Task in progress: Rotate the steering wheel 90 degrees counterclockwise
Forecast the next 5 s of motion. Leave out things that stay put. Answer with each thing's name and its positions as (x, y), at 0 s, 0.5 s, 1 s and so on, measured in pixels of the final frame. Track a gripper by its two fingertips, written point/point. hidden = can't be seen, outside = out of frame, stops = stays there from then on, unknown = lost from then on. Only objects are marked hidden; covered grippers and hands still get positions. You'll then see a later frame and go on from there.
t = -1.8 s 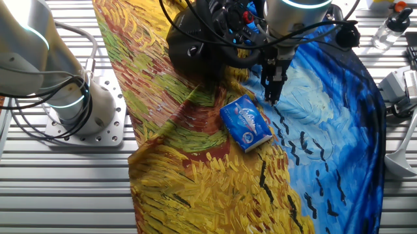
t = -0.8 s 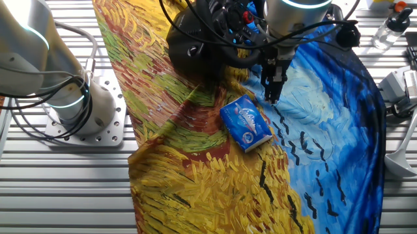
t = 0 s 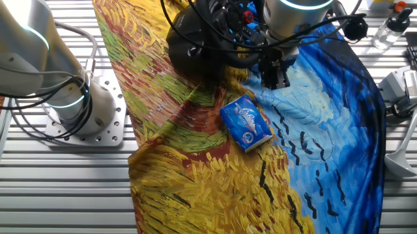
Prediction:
gripper: (265, 82)/(267, 86) (266, 84)/(266, 84) (266, 84)/(266, 84) (266, 84)/(266, 84) (267, 79)/(267, 79) (267, 54)/(267, 54) (276, 19)/(276, 19) (277, 15)/(277, 15) stops

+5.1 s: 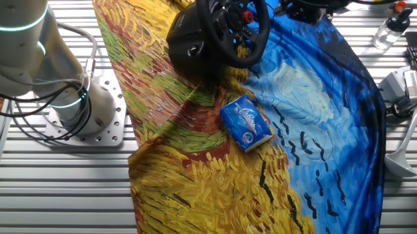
gripper: (275, 14)/(275, 14) outside outside outside outside outside outside outside outside outside outside

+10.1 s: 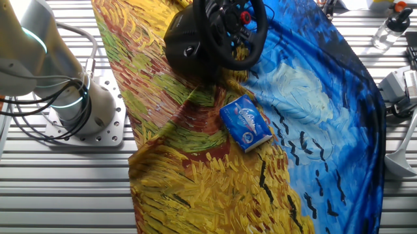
gripper: outside outside outside outside/(202, 1) (193, 0)/(202, 4) (193, 2)/(201, 6) (193, 5)/(202, 8) (193, 7)/(202, 10) stops

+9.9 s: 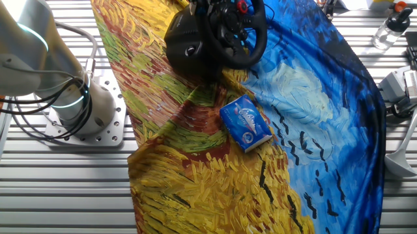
gripper: (196, 14)/(206, 14) (198, 15)/(207, 15) (198, 16)/(207, 16) (198, 19)/(207, 18) (198, 19)/(207, 18) (197, 21)/(207, 20) (197, 21)/(207, 20) stops

